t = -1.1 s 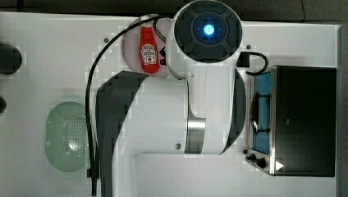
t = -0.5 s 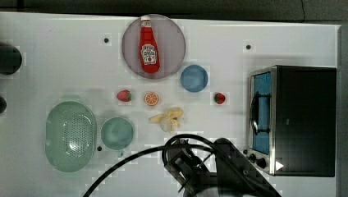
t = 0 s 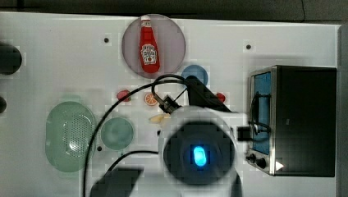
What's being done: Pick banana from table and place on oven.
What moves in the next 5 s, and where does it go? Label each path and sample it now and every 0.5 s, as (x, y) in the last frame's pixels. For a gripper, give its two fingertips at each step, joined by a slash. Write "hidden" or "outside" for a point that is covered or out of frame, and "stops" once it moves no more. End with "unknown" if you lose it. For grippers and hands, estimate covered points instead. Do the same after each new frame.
peeled yellow banana: (168, 119) (168, 119) (168, 119) hidden hidden hidden hidden (201, 112) (230, 120) (282, 121) (319, 119)
gripper: (201, 134)/(175, 108) (191, 130)/(171, 112) (180, 128)/(163, 113) (177, 133)/(160, 120) (173, 126)/(166, 119) (174, 122)/(166, 115) (180, 120)/(170, 111) (192, 137)/(181, 126) (250, 138)/(241, 126) (309, 145)/(301, 137) (331, 137)/(319, 130)

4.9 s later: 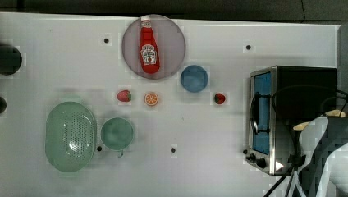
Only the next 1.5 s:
peeled yellow banana: (321, 121) (313, 113) (305, 109) hidden
gripper: (331, 138)/(320, 131) (338, 129)/(312, 117) (337, 135)/(306, 122) (303, 137)/(270, 114)

